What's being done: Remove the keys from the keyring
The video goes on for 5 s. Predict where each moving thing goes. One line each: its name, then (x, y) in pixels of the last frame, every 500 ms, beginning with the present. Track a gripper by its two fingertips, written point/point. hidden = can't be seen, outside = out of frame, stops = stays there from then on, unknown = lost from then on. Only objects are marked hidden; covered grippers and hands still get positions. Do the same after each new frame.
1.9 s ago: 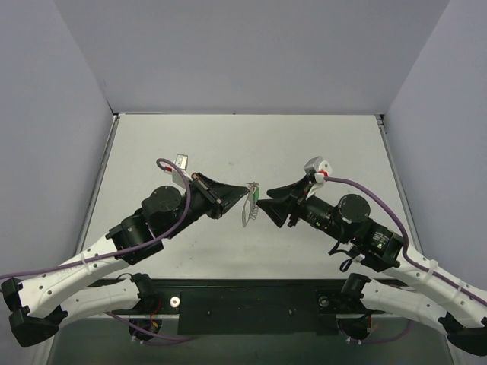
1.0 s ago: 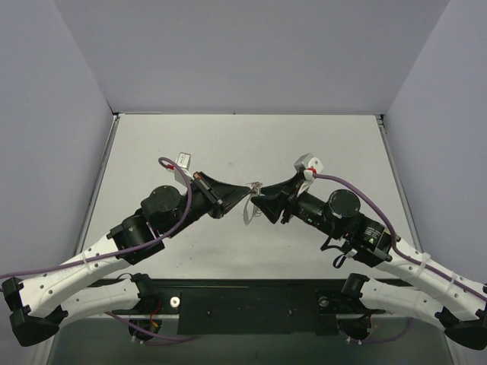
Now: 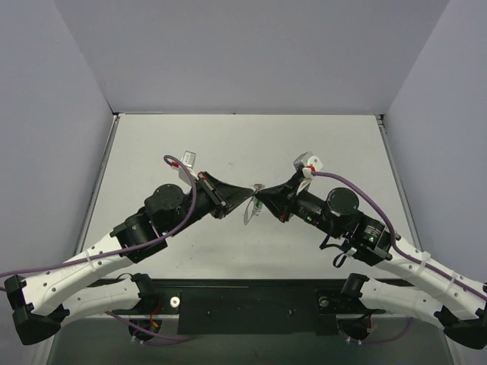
metal keyring plate with small rings: (253, 205) (255, 210) (254, 226) (255, 236) (255, 241) (255, 246) (247, 244) (239, 230) (236, 227) stops
key with green head: (259, 203) (263, 208) (265, 225) (270, 237) (272, 243) (265, 243) (258, 241) (246, 224) (243, 222) stops
robot's left gripper: (252, 190)/(252, 190) (255, 195)/(255, 195) (253, 211)/(253, 211) (256, 221)/(256, 221) (258, 230)/(258, 230) (254, 234)/(254, 234) (246, 231)/(246, 231) (236, 216)/(236, 216) (233, 213)/(233, 213) stops
robot's right gripper: (256, 193)/(258, 192) (258, 199)/(259, 198) (258, 219)/(259, 218) (262, 232)/(262, 230) (266, 239)/(266, 237) (269, 248)/(272, 234) (268, 237)/(277, 220) (250, 208)/(257, 201) (245, 200)/(250, 195) (238, 215)/(244, 208) (235, 218)/(242, 212)

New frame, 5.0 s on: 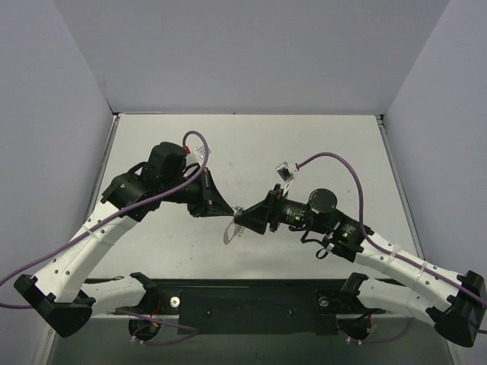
metal keyring plate with small rings: (234, 226) (233, 226) (233, 227) (233, 227) (233, 229) (234, 233) (237, 240) (239, 243) (239, 247) (234, 254) (233, 250)
key with green head: (240, 222) (240, 224) (240, 226) (241, 228) (244, 230) (248, 232) (251, 235) (250, 235) hidden hidden (291, 224)
robot's left gripper: (232, 212)/(232, 212) (232, 212)/(232, 212) (232, 212)/(232, 212) (231, 212)/(231, 212) (231, 215)/(231, 215) (231, 220)/(231, 220) (234, 228)/(234, 228) (234, 233)/(234, 233) (234, 241)/(234, 241) (233, 241)/(233, 241) (229, 241)/(229, 241)
robot's right gripper: (235, 219)/(242, 212) (236, 219)/(240, 215) (235, 216)/(237, 215) (237, 216)/(238, 215) (240, 219)/(241, 218) (243, 224)/(244, 222) (245, 230)/(246, 228) (246, 231)/(247, 229) (252, 220)/(254, 218) (266, 214)/(267, 212) (289, 215)/(291, 214)

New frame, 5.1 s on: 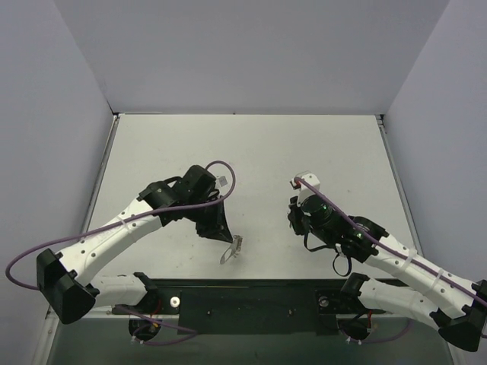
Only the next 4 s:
metal keyring plate with small rings: (232, 249) (244, 226) (244, 220) stops
key with green head: (291, 224) (289, 225) (281, 232) (282, 232) (285, 222) (288, 213) stops
robot's left gripper: (231, 240)/(231, 240) (232, 224)/(232, 224) (221, 223)/(221, 223) (195, 218)/(216, 216) (166, 216)/(188, 216) (157, 219)/(179, 220) (161, 217)/(185, 217) (156, 211)/(181, 211) (158, 211)/(182, 212)
robot's right gripper: (289, 216)/(291, 215) (288, 218)/(290, 218) (278, 226)/(280, 225) (283, 226)/(285, 226) (287, 218)/(306, 216) (293, 213)/(318, 213) (299, 227)/(324, 227) (301, 222)/(327, 223) (304, 224)/(328, 225)

